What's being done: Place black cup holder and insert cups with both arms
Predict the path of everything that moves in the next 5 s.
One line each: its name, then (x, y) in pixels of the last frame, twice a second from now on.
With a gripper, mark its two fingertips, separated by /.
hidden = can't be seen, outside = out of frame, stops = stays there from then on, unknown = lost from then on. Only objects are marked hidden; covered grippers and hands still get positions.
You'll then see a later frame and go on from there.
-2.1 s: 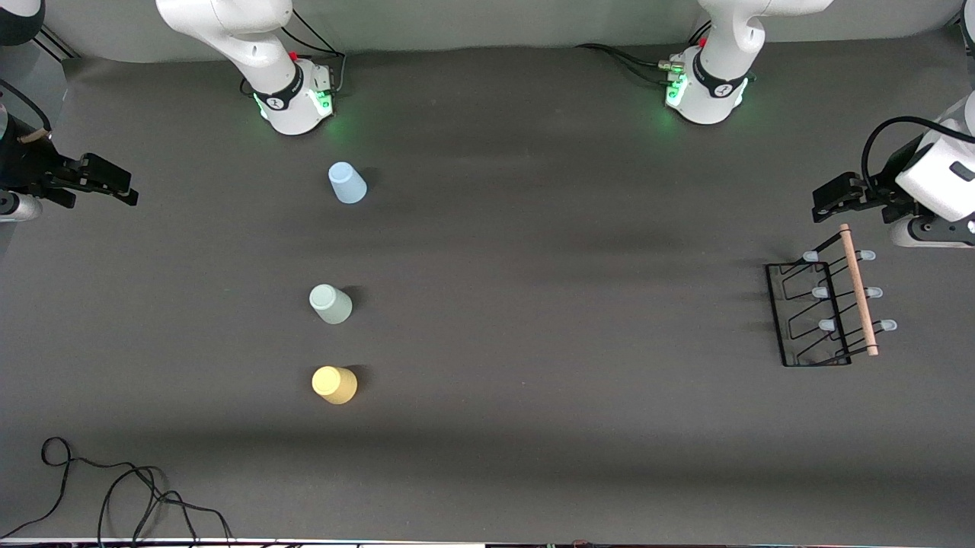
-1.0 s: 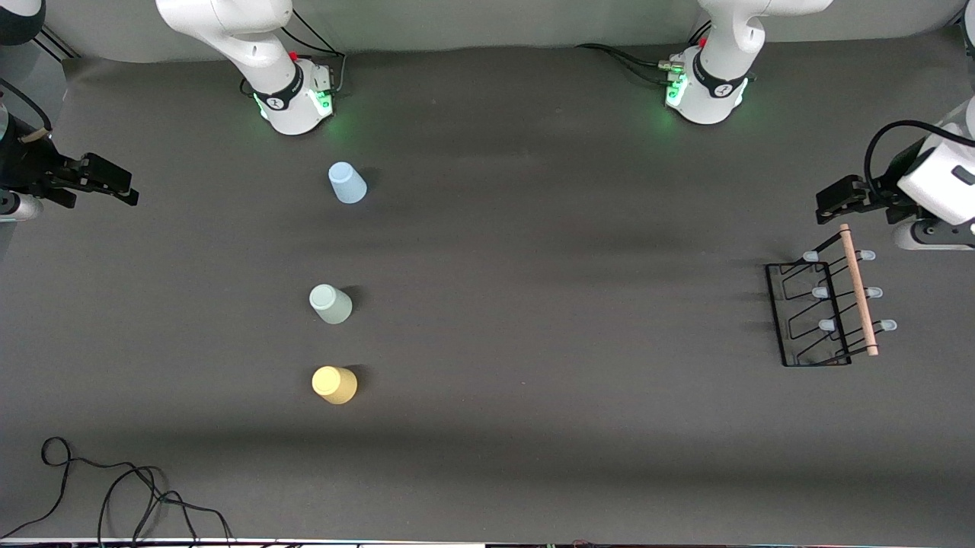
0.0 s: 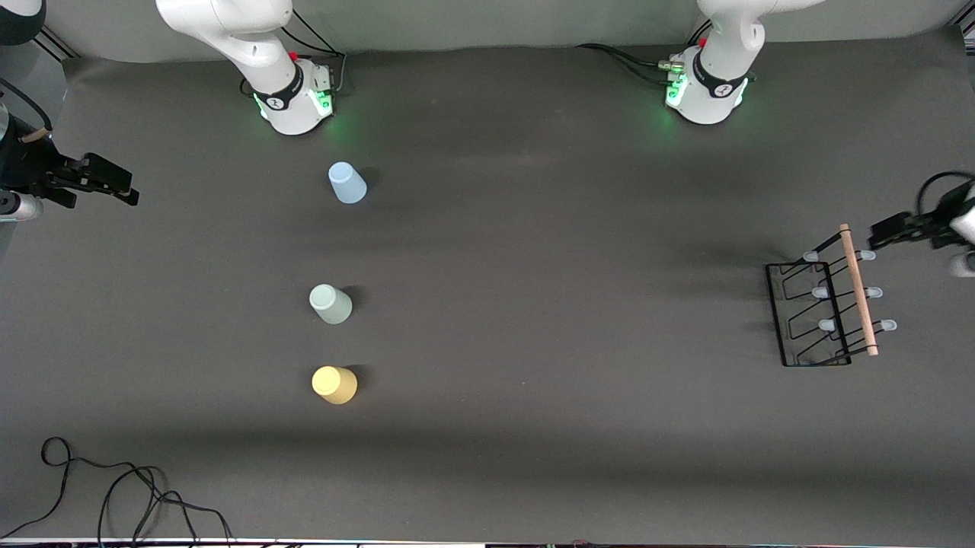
black wire cup holder with wooden handle: (826, 303) (826, 303) (825, 303) (834, 300) (886, 286) (777, 274) (602, 268) (489, 261) (462, 259) stops
robot's left gripper: (875, 244)/(934, 242) (837, 267)/(887, 265) (834, 275)/(872, 274) (852, 280)/(860, 280) (927, 255)/(938, 256) (797, 248)/(807, 248) (597, 237)/(606, 236) (469, 218)/(477, 217) (451, 225)/(459, 225) (449, 233)/(460, 232) (456, 240)/(503, 238)
robot's right gripper: (77, 202)/(135, 200) (77, 202)/(135, 200) (77, 202)/(135, 200) (77, 202)/(135, 200) (77, 202)/(135, 200) (77, 202)/(135, 200) (77, 199)/(135, 197) (77, 199)/(135, 197) (77, 199)/(135, 197) (80, 195)/(137, 193) (135, 200)/(187, 201)

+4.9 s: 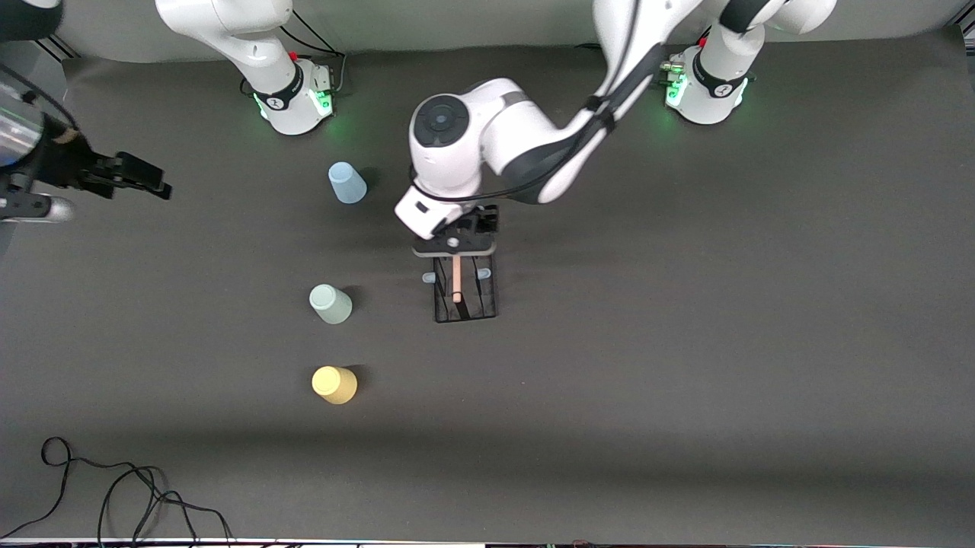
pale green cup: (331, 303) (331, 303) (331, 303) (330, 304) (329, 304) (340, 291) (368, 257) (395, 224) (414, 217) (427, 226) (430, 227)
robot's left gripper: (439, 238)/(476, 237) (580, 252)/(637, 250) (757, 251)/(816, 252) (827, 245)/(891, 245) (837, 240)/(904, 241) (833, 231)/(900, 233) (831, 230)/(898, 233) (832, 231)/(900, 234) (831, 230)/(899, 233) (825, 230)/(892, 232) (823, 230)/(889, 232)
robot's right gripper: (113, 193)/(165, 194) (207, 231)/(255, 233) (257, 267)/(297, 270) (286, 283)/(324, 287) (308, 294)/(345, 298) (312, 295)/(338, 298) (314, 245)/(343, 252) (386, 199)/(414, 209) (401, 204)/(428, 214) (413, 208)/(443, 219) (379, 226)/(419, 241)

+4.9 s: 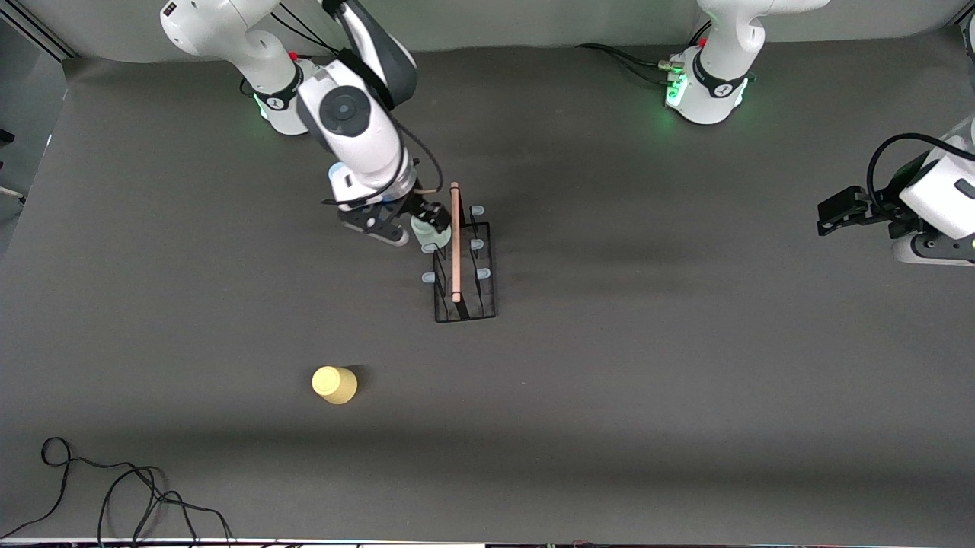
yellow cup: (335, 384) (335, 384) (335, 384) (335, 384) (338, 388) (359, 355) (402, 308) (432, 279) stops
robot's right gripper: (401, 215)/(439, 230) (308, 278)/(352, 288) (296, 343)/(335, 354) (303, 372)/(341, 383) (319, 381)/(347, 390) (340, 348)/(367, 358) (401, 281)/(428, 296) (413, 267)/(440, 281) (342, 253)/(386, 272) (153, 199)/(206, 208) (102, 205)/(163, 203)

